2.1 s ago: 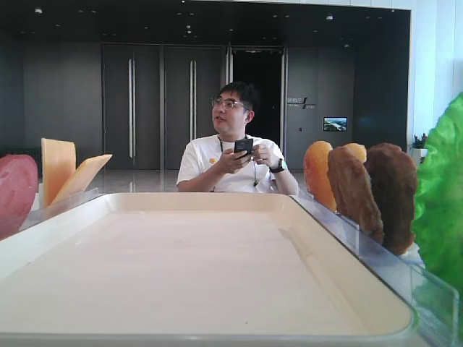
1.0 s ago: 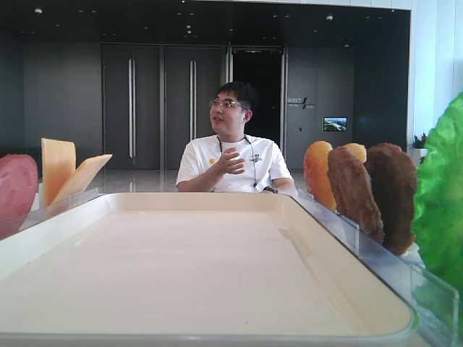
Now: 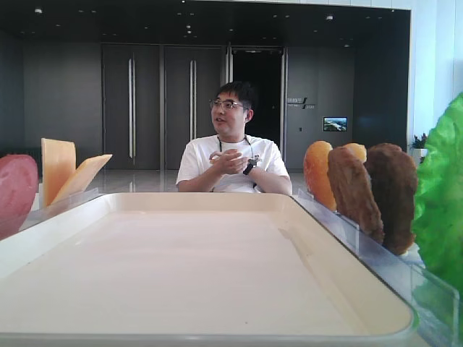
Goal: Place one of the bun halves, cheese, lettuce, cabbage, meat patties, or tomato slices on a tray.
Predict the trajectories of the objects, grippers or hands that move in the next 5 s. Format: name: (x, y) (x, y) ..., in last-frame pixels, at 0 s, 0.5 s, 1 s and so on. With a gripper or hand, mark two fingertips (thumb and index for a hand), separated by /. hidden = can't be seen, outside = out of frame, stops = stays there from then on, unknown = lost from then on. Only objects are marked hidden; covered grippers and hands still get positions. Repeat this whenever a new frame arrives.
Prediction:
human hand on the left: (237, 150)/(241, 154) (238, 151)/(247, 153) (238, 151)/(250, 153) (231, 151)/(244, 157) (224, 152)/(238, 161) (226, 159)/(236, 168) (226, 157)/(237, 165) (225, 156)/(237, 163) stops
human hand on the right: (221, 153)/(210, 158) (235, 141)/(229, 142) (245, 134)/(242, 130) (242, 138)/(239, 135) (239, 142)/(236, 140) (240, 147)/(239, 144) (241, 146)/(238, 142) (244, 143)/(241, 139) (248, 137)/(246, 132) (242, 139)/(242, 133) (238, 143)/(234, 140)

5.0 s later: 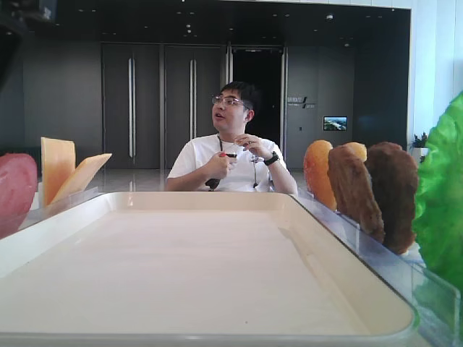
human hand on the right: (238, 143)/(234, 140) (239, 144)/(234, 140) (239, 144)/(234, 140) (239, 144)/(235, 140) (239, 143)/(236, 140) (240, 144)/(238, 141) (240, 144)/(237, 141) (240, 144)/(238, 141) (241, 143)/(239, 142) (242, 142)/(241, 144) (244, 140)/(243, 144)
robot's left gripper: outside outside outside outside outside outside outside outside outside (2, 132)/(21, 116) (121, 147)/(133, 128)

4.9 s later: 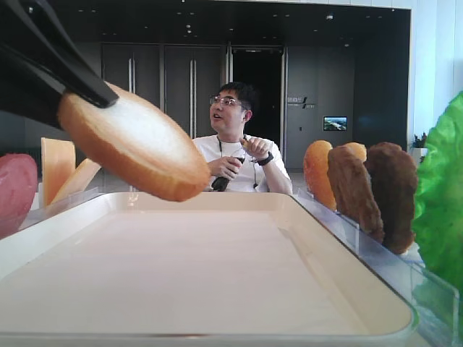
toasted bun half: (135, 142) (158, 185) (173, 223) (172, 233) (166, 231) (164, 220) (153, 234) (150, 237) (145, 243) (141, 249) (137, 261)
human hand on the left: (230, 158)/(242, 165) (229, 157)/(241, 164) (222, 147)/(232, 153) (210, 128)/(218, 135) (203, 122)/(213, 125) (201, 121)/(210, 124) (199, 122)/(210, 125) (203, 124)/(212, 128) (216, 132)/(225, 136) (224, 136)/(236, 140) (220, 136)/(230, 140)
human hand on the right: (243, 141)/(242, 145) (247, 137)/(248, 142) (251, 135)/(251, 135) (254, 133)/(253, 127) (257, 131)/(257, 124) (258, 130)/(258, 124) (257, 131)/(256, 124) (251, 132)/(250, 127) (238, 138)/(235, 133) (239, 134)/(235, 132) (250, 126)/(245, 129)
robot's left gripper: (100, 136)/(112, 117) (143, 173)/(154, 154) (142, 234)/(154, 215) (144, 236)/(155, 218) (142, 237)/(153, 219) (138, 218)/(149, 201) (124, 238)/(137, 221) (124, 237)/(139, 218) (111, 251)/(147, 205) (103, 260)/(150, 201) (92, 273)/(142, 213)

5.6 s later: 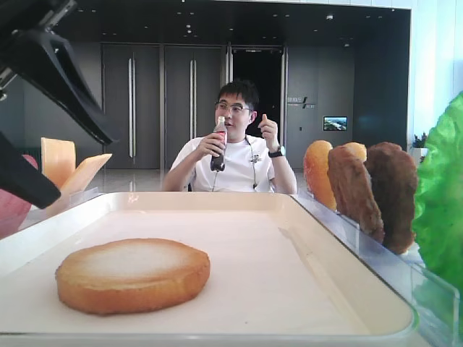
human hand on the left: (214, 134)/(224, 139) (205, 124)/(216, 126) (200, 115)/(213, 116) (199, 115)/(212, 115) (204, 124)/(215, 125) (216, 134)/(227, 137) (226, 148)/(239, 153) (225, 151)/(238, 157) (225, 149)/(237, 156) (227, 149)/(239, 155) (231, 151)/(243, 158)
human hand on the right: (264, 115)/(259, 126) (263, 127)/(261, 130) (253, 135)/(253, 130) (255, 129)/(251, 131) (258, 126)/(252, 129) (250, 130)/(250, 124) (248, 133)/(247, 130) (245, 136)/(247, 140) (245, 136)/(246, 136) (244, 136)/(244, 130) (244, 135)/(246, 129)
robot's left gripper: (66, 211)/(117, 158) (31, 163)/(86, 122) outside outside outside outside outside outside outside outside outside

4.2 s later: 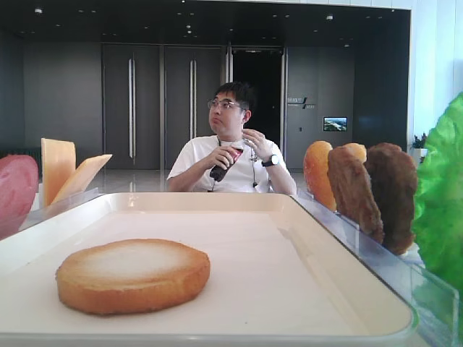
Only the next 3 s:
human hand on the left: (225, 147)/(237, 154) (229, 150)/(241, 157) (232, 151)/(244, 159) (233, 152)/(245, 160) (235, 151)/(246, 161) (236, 155)/(246, 163) (235, 163)/(245, 168)

